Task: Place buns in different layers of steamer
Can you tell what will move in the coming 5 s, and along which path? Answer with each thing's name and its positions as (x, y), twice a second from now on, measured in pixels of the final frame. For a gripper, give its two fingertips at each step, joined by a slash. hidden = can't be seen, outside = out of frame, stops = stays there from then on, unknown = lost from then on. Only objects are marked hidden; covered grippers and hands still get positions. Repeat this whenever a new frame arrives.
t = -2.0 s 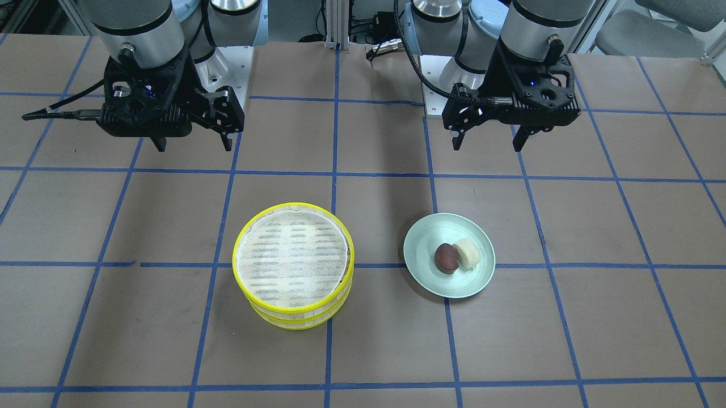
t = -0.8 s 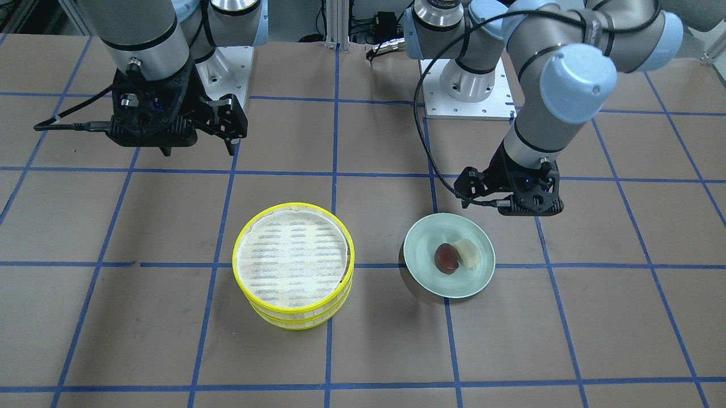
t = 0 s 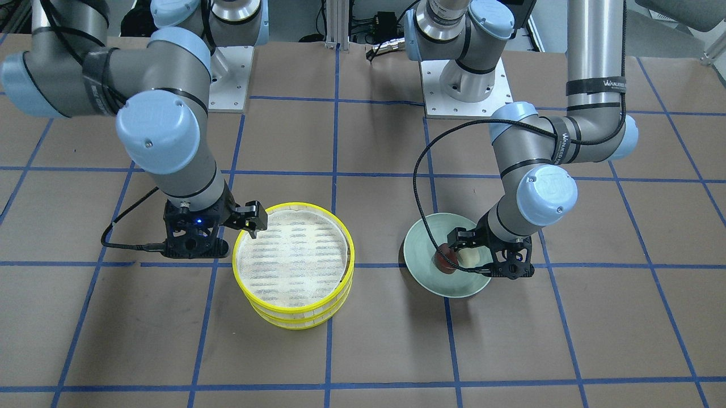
yellow-rimmed steamer layer: (294, 262) (294, 262) (292, 260) (274, 260) (256, 259) (224, 258) (192, 256) (181, 256) (197, 257) (269, 256) (288, 254)
white bun: (467, 253) (470, 258) (472, 258) (468, 258) (461, 257) (398, 253) (336, 249) (308, 263) (314, 291) hidden hidden
robot's left gripper: (492, 247)/(456, 248) (489, 255)/(458, 255) (476, 259)/(469, 259) (482, 263)/(479, 262) (463, 252)/(460, 252) (388, 239)/(385, 239) (323, 235)/(320, 236) (317, 233)/(299, 237) (375, 244)/(329, 246) (482, 262)/(437, 263) (481, 263)/(440, 264)
robot's right gripper: (252, 232)/(203, 232) (255, 249)/(215, 249) (239, 251)/(232, 251) (234, 246)/(230, 246) (198, 251)/(193, 251) (134, 256)/(129, 256) (117, 256)/(112, 256) (118, 255)/(113, 255) (136, 254)/(131, 254) (211, 249)/(206, 249) (239, 246)/(235, 246)

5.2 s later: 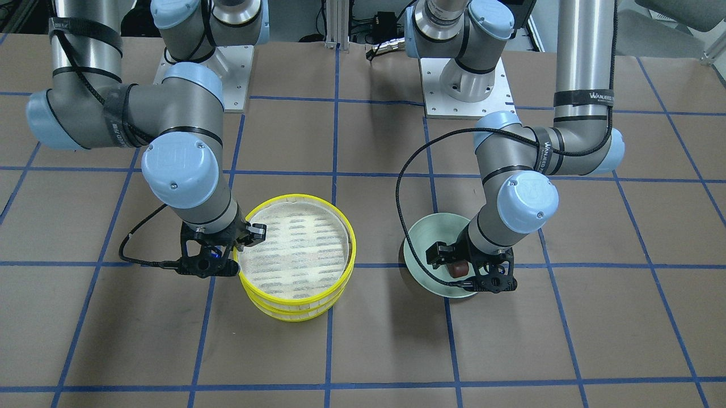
brown bun: (456, 263) (455, 264) (454, 265) (449, 262) (404, 253) (335, 241) (322, 242) (315, 252) stops
robot's left gripper: (475, 264)/(436, 265) (465, 265)/(437, 265) (455, 267)/(450, 267) (457, 266)/(452, 265) (411, 247)/(407, 248) (338, 238)/(334, 239) (319, 239)/(305, 242) (334, 236)/(288, 243) (400, 232)/(350, 233) (494, 177)/(441, 178) (519, 148)/(464, 150)
robot's right gripper: (240, 246)/(236, 245) (238, 246)/(234, 246) (239, 245)/(234, 245) (249, 244)/(218, 243) (236, 209)/(181, 206) (213, 170)/(152, 165) (213, 164)/(151, 160) stops

